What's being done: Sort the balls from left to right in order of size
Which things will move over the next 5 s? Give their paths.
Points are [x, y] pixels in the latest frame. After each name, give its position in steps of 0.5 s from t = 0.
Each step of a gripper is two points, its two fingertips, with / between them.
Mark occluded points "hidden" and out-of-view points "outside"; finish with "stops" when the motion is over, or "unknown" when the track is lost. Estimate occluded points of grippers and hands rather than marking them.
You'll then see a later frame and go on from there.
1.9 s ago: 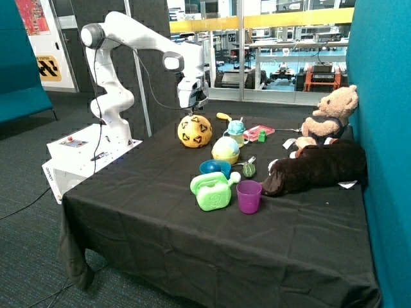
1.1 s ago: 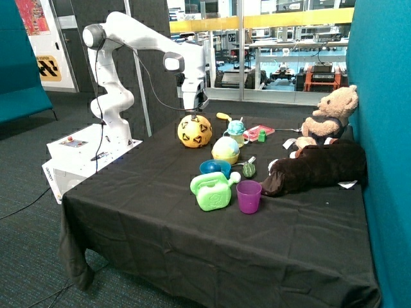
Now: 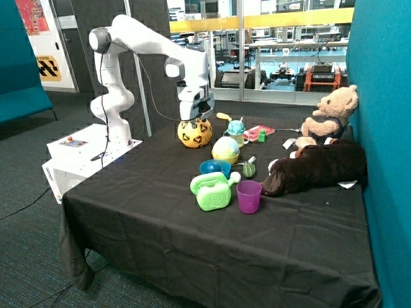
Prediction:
gripper: [196, 128]/[204, 123] [197, 132]/[206, 126] [197, 137]/[206, 131] [199, 146]/[209, 139] [201, 152]/[211, 146] [204, 157]/[213, 150] [203, 162]/[213, 154] [204, 165]/[214, 157] [206, 167]/[215, 159] stops

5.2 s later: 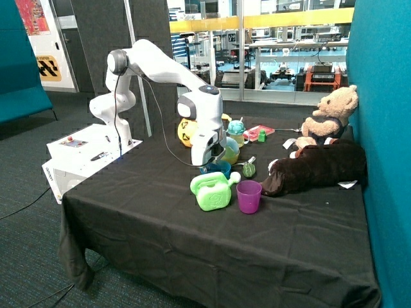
small blue ball: [213, 169] [213, 169] [213, 169] [213, 169] [213, 167] [213, 160] [207, 150] [197, 142] [186, 141] [176, 144] [169, 150]
gripper: [206, 170]/[215, 162] [208, 172]/[216, 164] [209, 172]/[217, 163] [211, 170]/[215, 166] [211, 168]/[213, 166] [213, 159]/[214, 157] [209, 149]/[211, 147] [197, 142]/[199, 140] [185, 140]/[187, 138] [175, 142]/[177, 140] [168, 148]/[171, 146]

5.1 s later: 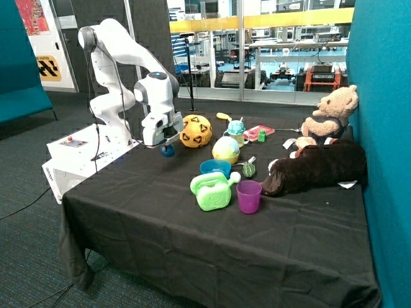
small blue ball: [168, 151] [167, 155] [168, 158] [168, 160] stops
gripper: [166, 149]/[169, 148] [165, 153]/[168, 152] [167, 158]/[170, 156] [165, 160]/[168, 158] [165, 161]/[167, 159] [162, 163]/[169, 158] [161, 162]/[170, 156] [163, 157]/[172, 150] [170, 149]/[178, 142] [181, 140]/[188, 133] [191, 137]/[198, 130]

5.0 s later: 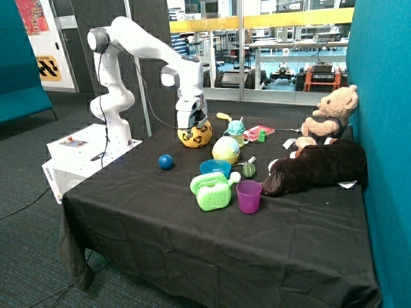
gripper: [191, 137]/[198, 130] [201, 134]/[208, 128] [207, 135]/[214, 128] [212, 138]/[219, 130] [216, 140]/[223, 132] [218, 142]/[225, 135] [218, 146]/[225, 139] [220, 149]/[226, 141] [222, 149]/[228, 141] [223, 148]/[225, 144] [221, 146]/[222, 146]

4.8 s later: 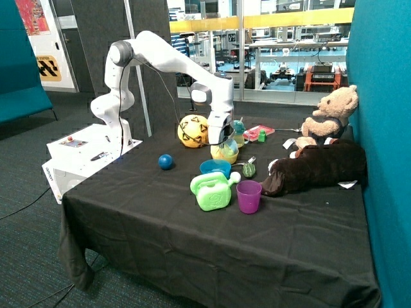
pastel multicoloured soft ball: [224, 150] [223, 148] [225, 144] [224, 140] [222, 135] [215, 132] [208, 129] [199, 129] [191, 131] [184, 133] [178, 137]
gripper: [222, 147]/[223, 146] [221, 145]/[222, 144] [223, 141]/[224, 140] [224, 137]/[224, 136] [219, 132]/[220, 131] [213, 129]/[213, 128] [204, 126]/[205, 126] [196, 127]/[196, 126] [189, 128]/[189, 127] [182, 131]/[182, 130] [176, 134]/[177, 134]

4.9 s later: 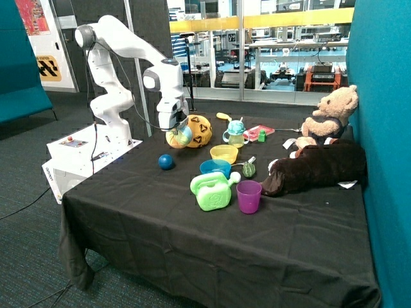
pastel multicoloured soft ball: [179, 136] [175, 140] [173, 143] [174, 146] stops
gripper: [177, 134]/[178, 133] [173, 137]/[174, 136] [170, 140]/[171, 140] [172, 143]/[173, 142] [173, 146]/[174, 145] [174, 146]/[175, 145] [174, 146]/[176, 144] [172, 145]/[175, 142] [171, 147]/[177, 140] [171, 145]/[177, 139] [171, 141]/[178, 134]

